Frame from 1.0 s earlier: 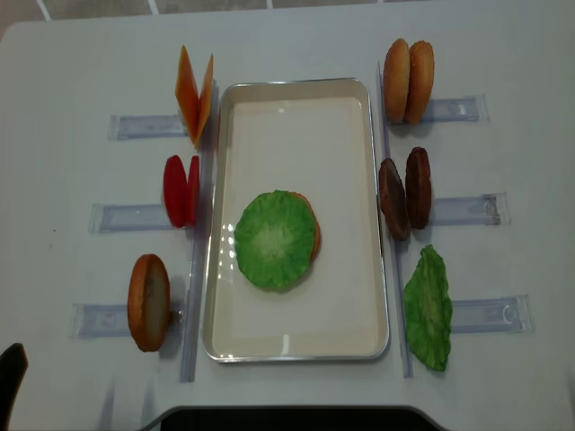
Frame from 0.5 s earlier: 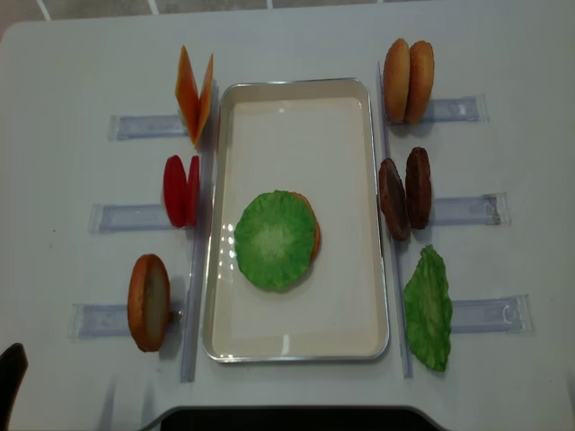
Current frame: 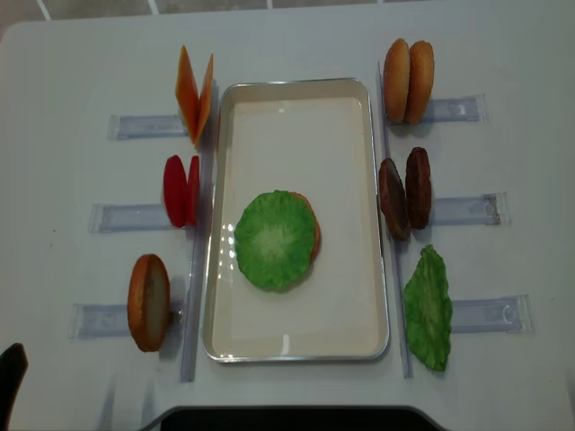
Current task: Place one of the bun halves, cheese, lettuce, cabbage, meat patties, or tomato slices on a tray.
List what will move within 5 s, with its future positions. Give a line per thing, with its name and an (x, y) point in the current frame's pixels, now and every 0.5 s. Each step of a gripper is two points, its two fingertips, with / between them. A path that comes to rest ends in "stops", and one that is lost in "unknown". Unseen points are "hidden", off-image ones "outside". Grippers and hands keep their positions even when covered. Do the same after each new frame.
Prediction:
red tomato slice: (193, 191) (193, 191) (193, 191) (193, 191) (193, 191) (193, 191) (193, 191) (205, 187) (253, 191) (282, 209) (285, 212)
black robot gripper: (0, 357)/(20, 345) (0, 300)/(14, 296) (25, 178)/(57, 178) (130, 149)/(162, 142) (170, 150)/(203, 141) (176, 166)/(209, 160) (181, 178)/(209, 174) (199, 175)/(207, 174) (242, 187)/(250, 184) (268, 206)/(276, 202) (272, 209)/(280, 206)

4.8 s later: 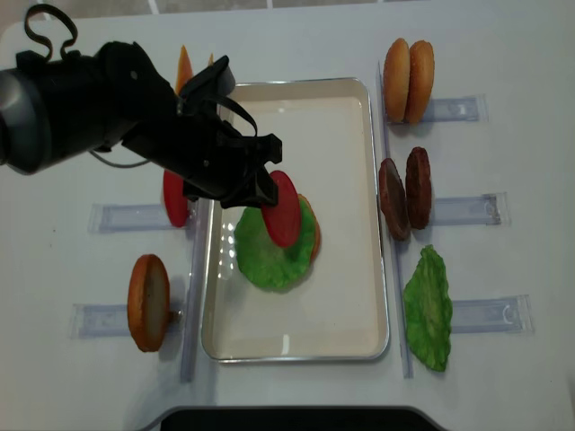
red tomato slice: (281, 209) (291, 215) (296, 222) (292, 221) (281, 228) (268, 241) (263, 245) stops
black robot gripper: (268, 207)/(276, 203) (278, 213)/(286, 210) (281, 219)/(289, 217) (278, 219)/(286, 217) (268, 225)/(277, 222) (228, 217)/(257, 212) (169, 165)/(213, 162) (54, 139)/(99, 139) (0, 262)/(28, 258) (0, 330)/(23, 321) (0, 345)/(6, 340)

